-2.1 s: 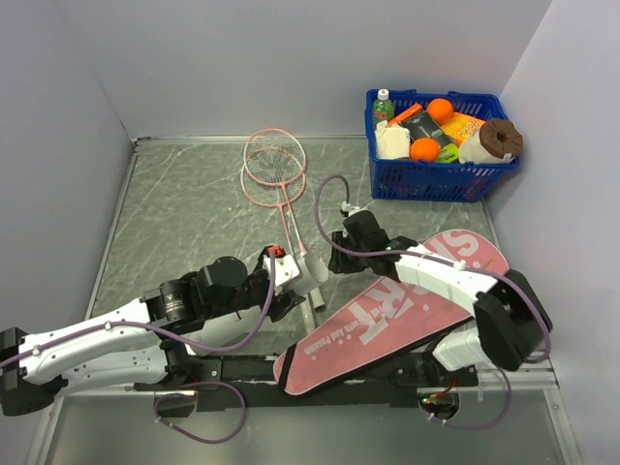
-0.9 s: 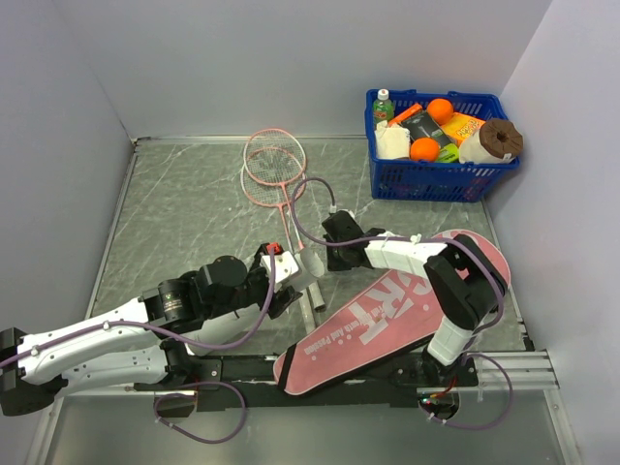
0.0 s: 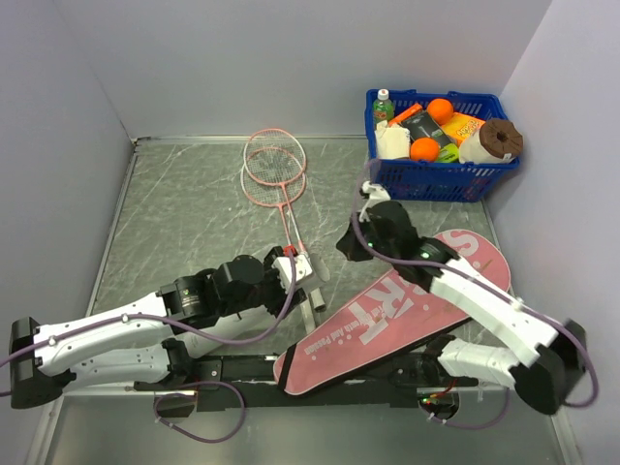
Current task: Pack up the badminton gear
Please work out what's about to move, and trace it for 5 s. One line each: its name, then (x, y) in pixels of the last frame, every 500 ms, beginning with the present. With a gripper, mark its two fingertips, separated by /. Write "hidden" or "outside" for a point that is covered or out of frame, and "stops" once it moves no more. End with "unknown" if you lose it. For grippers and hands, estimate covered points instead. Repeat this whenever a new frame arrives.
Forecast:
white shuttlecock tube: (253, 309) (255, 315) (257, 318) (257, 318) (257, 318) (257, 318) (254, 319) (250, 321) stops
robot's left gripper: (293, 272)/(306, 297) (301, 282)/(310, 309) (306, 289)/(313, 317) (306, 289)/(313, 318) (306, 289)/(313, 318) (306, 290)/(313, 318) (304, 291)/(311, 319) (301, 294)/(307, 322) (297, 289)/(305, 317) (295, 285)/(305, 312) (289, 283)/(299, 310)
robot's right gripper: (338, 245)/(338, 245) (351, 271)/(351, 271) (340, 286)/(340, 286) (328, 293)/(328, 293) (327, 294)/(327, 294) (325, 296)/(325, 296) (320, 300)/(321, 296) (313, 295)/(316, 288) (320, 283)/(323, 279) (324, 288)/(324, 288) (318, 295)/(318, 295)

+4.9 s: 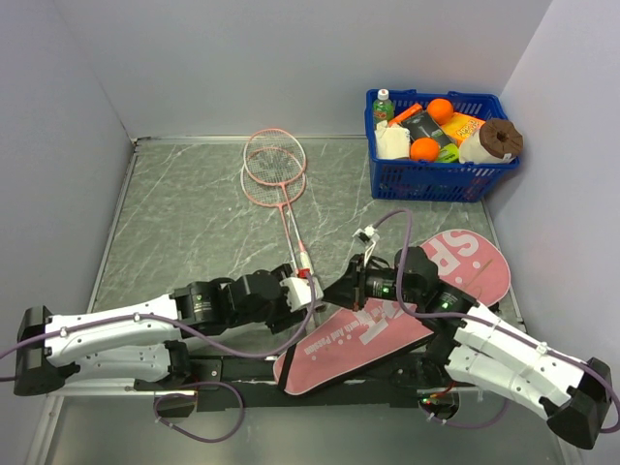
white shuttlecock tube: (250, 323) (239, 269) (201, 244) (176, 248) (171, 247) (168, 254) (159, 254) stops
robot's left gripper: (289, 285)/(299, 311) (267, 232)/(284, 252) (206, 193)/(227, 205) (159, 210)/(187, 218) (186, 177)/(218, 186) (264, 223)/(296, 240) (282, 276)/(309, 298) (280, 282)/(307, 305) (280, 283)/(307, 306) stops
robot's right gripper: (317, 296)/(317, 296) (345, 266)/(345, 266) (347, 269)/(347, 269) (329, 281)/(337, 279) (328, 280)/(339, 278) (361, 281)/(379, 285) (368, 297)/(387, 304) (367, 291)/(385, 301) (360, 287)/(377, 296) (366, 295)/(366, 296) (367, 293)/(367, 293)

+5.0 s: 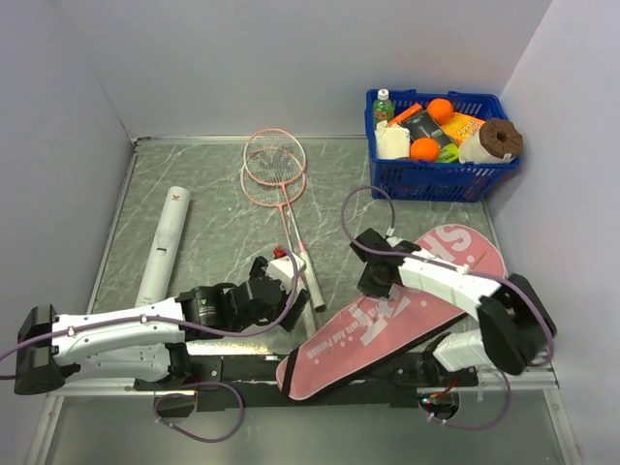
pink racket bag: (393, 309) (369, 293) (315, 290) (281, 241) (273, 235) stops
robot's left gripper: (275, 284)/(303, 306) (268, 266)/(299, 288) (251, 259)/(285, 277) (247, 257)/(281, 274) (242, 255)/(278, 271) (255, 252)/(291, 267) (261, 268)/(289, 280) (270, 280)/(292, 290) (273, 279)/(290, 287) (275, 277)/(290, 284) (275, 277)/(285, 282)
robot's right gripper: (367, 293)/(367, 293) (343, 283)/(343, 283) (294, 276)/(294, 276) (263, 234)/(263, 234) (241, 217)/(246, 216) (269, 208)/(284, 208) (339, 238)/(356, 238) (342, 246)/(358, 245) (339, 252)/(354, 251) stops

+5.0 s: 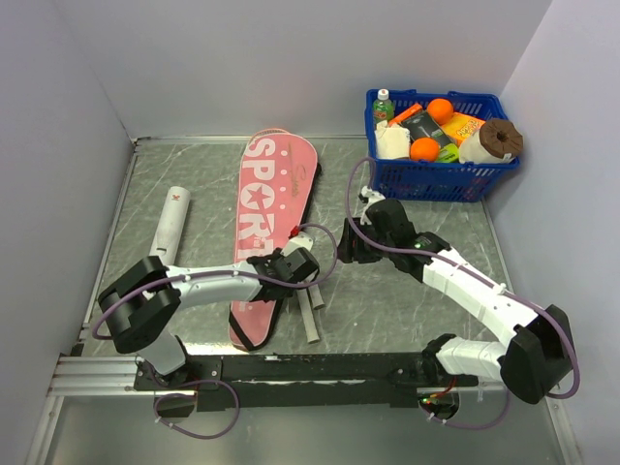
pink racket bag: (270, 232) (267, 232) (265, 221) (260, 213) (256, 212) (254, 217) stops
robot's left gripper: (275, 277)/(285, 282) (278, 282)/(278, 282) (269, 259)/(269, 259) (248, 234)/(248, 234) (242, 228)/(242, 228) (244, 229)/(244, 229) (237, 245)/(259, 244) (244, 251)/(264, 254) (244, 255)/(261, 257) (245, 257)/(261, 261) (253, 260)/(255, 261)
robot's right gripper: (335, 254)/(350, 253) (335, 256)/(350, 255) (330, 258)/(344, 257) (311, 243)/(324, 242) (296, 232)/(308, 231) (291, 232)/(302, 231) stops

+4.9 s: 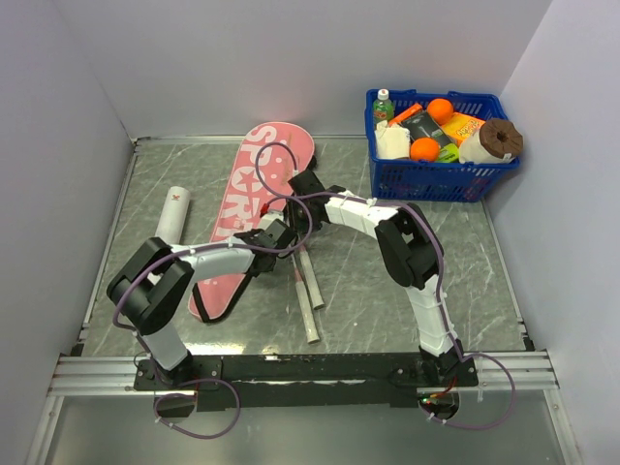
pink racket bag: (252, 217) (252, 217) (256, 217) (263, 216) (267, 214) (269, 213) (273, 213) (274, 220) (263, 228) (250, 235) (251, 239)
pink badminton racket: (289, 207) (289, 207) (290, 206) (318, 227) (338, 255) (354, 279) (353, 291) (320, 281) (293, 253) (266, 224) (267, 224)
robot's left gripper: (251, 260)/(257, 261) (254, 259)/(254, 259) (255, 248)/(255, 248) (253, 242)/(253, 242) (260, 236)/(260, 236) (262, 235)/(262, 235) (267, 227)/(267, 227) (278, 241)/(278, 241) (274, 261)/(274, 261) (280, 259)/(280, 259) (283, 259)/(283, 259)
robot's right gripper: (291, 234)/(302, 232) (291, 233)/(303, 232) (295, 231)/(297, 230) (319, 246)/(319, 246) (349, 277)/(349, 277) (364, 305)/(364, 305) (368, 321)/(368, 321) (324, 304)/(324, 304) (295, 251)/(295, 251) (273, 229)/(279, 229) (304, 231)/(314, 231)

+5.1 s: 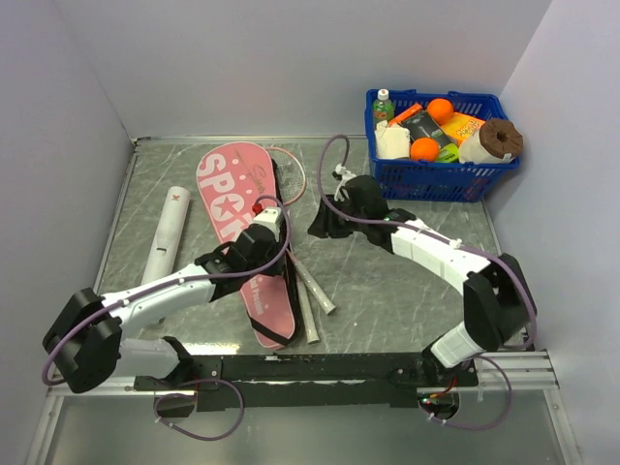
pink racket bag: (251, 239) (252, 245) (252, 245) (253, 245) (250, 247) (242, 251) (243, 253) (248, 256) stops
pink badminton racket: (267, 225) (273, 231) (274, 232) (274, 232) (268, 234) (256, 239) (256, 242) (262, 245) stops
robot's left gripper: (284, 259)/(284, 259) (282, 271)/(282, 271) (281, 272)/(281, 272) (281, 272)/(281, 272) (283, 274)/(283, 274) (282, 275)/(282, 275) (281, 278)/(281, 278) (287, 283)/(287, 283) stops
robot's right gripper: (308, 232)/(318, 231) (320, 277)/(329, 276) (322, 299)/(331, 297) (319, 306)/(324, 305) (315, 303)/(319, 301) (289, 316)/(295, 315) (280, 320)/(291, 316) (300, 312)/(311, 309) (302, 316)/(309, 314) (297, 324)/(303, 322) (292, 331)/(296, 330)

